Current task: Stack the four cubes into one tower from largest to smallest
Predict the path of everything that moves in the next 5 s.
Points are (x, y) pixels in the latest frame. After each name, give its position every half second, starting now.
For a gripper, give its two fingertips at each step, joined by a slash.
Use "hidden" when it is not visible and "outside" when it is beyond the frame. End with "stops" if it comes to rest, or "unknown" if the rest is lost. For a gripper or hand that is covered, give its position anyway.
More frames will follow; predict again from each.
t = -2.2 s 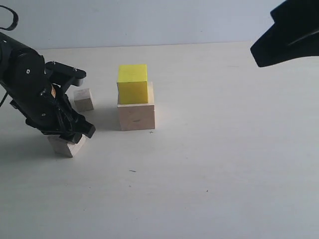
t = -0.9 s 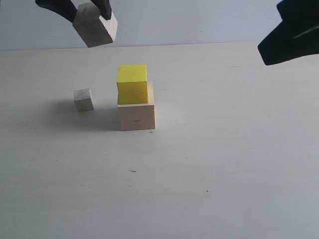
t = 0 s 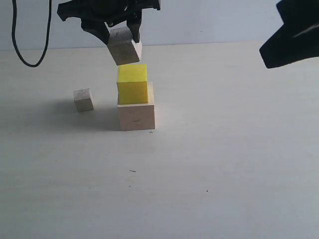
medium wooden cube: (125, 46) (131, 56) (126, 60) (123, 57) (125, 56) (127, 57) (130, 57) stops
robot's left gripper: (110, 42)/(139, 39) (116, 52)/(145, 50) (110, 47)/(139, 46) (107, 51)/(137, 50) (114, 53)/(144, 51) (112, 58)/(142, 58) (115, 50)/(144, 49) (115, 54)/(145, 52) stops
robot's right gripper: (260, 61)/(261, 61) (261, 62)/(261, 62) (260, 60)/(260, 60) (260, 60)/(260, 60) (261, 61)/(261, 61) (263, 65)/(263, 65) (264, 67)/(264, 67) (264, 67)/(265, 67) (265, 68)/(265, 68) stops

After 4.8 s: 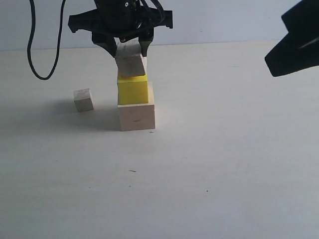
robot's left gripper: (116, 54)/(145, 53) (116, 54)/(145, 53) (116, 54)/(146, 53) (114, 54)/(148, 53) (113, 54)/(149, 53) (105, 23)/(144, 21) outside (66, 46)/(66, 46) (83, 37)/(83, 37) (95, 54)/(95, 54) (103, 59)/(103, 59)
robot's right gripper: (266, 69)/(266, 69) (266, 70)/(266, 70) (266, 70)/(266, 70) (266, 70)/(266, 70) (267, 70)/(267, 70) (268, 47)/(268, 47) (222, 70)/(222, 70) (199, 65)/(200, 65) (167, 66)/(167, 66) (155, 70)/(155, 70) (153, 68)/(153, 68)

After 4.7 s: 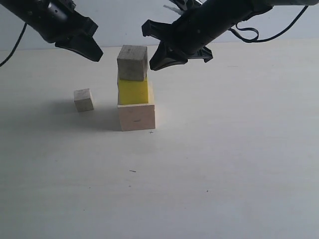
robot's left gripper: (99, 56)/(99, 57) (104, 60)/(104, 60) (106, 58)/(106, 58) (107, 58)/(108, 58) (110, 56)/(110, 56) (110, 56)/(110, 56) (110, 56)/(110, 56) (79, 42)/(79, 42) (60, 62)/(60, 63) (60, 70)/(70, 87) (65, 74)/(71, 96)
robot's right gripper: (153, 68)/(153, 68) (150, 66)/(150, 66) (149, 64)/(149, 64) (147, 63)/(148, 63) (147, 63)/(147, 63) (146, 61)/(146, 62) (146, 61)/(146, 62) (182, 36)/(182, 36) (231, 57)/(231, 57) (245, 58)/(245, 58) (246, 68)/(246, 68)

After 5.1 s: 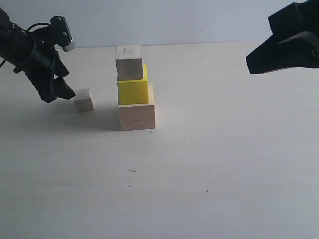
small wooden cube: (84, 100) (84, 100) (84, 100) (84, 100) (86, 95) (88, 62) (91, 29) (98, 7) (119, 30) (126, 22) (130, 25)
robot's left gripper: (66, 75)/(71, 97) (69, 74)/(77, 100) (73, 83)/(81, 109) (80, 89)/(84, 112) (81, 93)/(84, 109) (82, 98)/(85, 112) outside/(57, 6) outside/(104, 19) (116, 13)/(116, 33) (124, 8)/(125, 27) (124, 10)/(126, 28)

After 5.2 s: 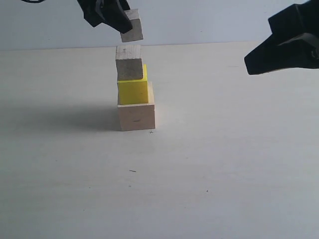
small wooden cube: (131, 25) (127, 34) (128, 39) (128, 40) (127, 41) stops
robot's left gripper: (126, 12)/(128, 31) (123, 19)/(125, 38) (123, 26)/(123, 45) (125, 26)/(125, 45) (125, 27)/(124, 45) (125, 28)/(124, 47) (126, 26)/(125, 45) (126, 25)/(125, 46) (127, 24)/(126, 48) (128, 12)/(128, 43) outside

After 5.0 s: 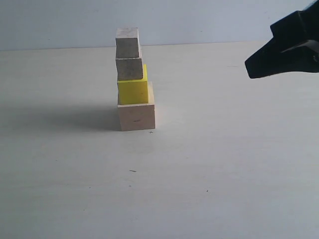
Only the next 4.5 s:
robot's right gripper: (245, 73)/(246, 73) outside outside outside stops

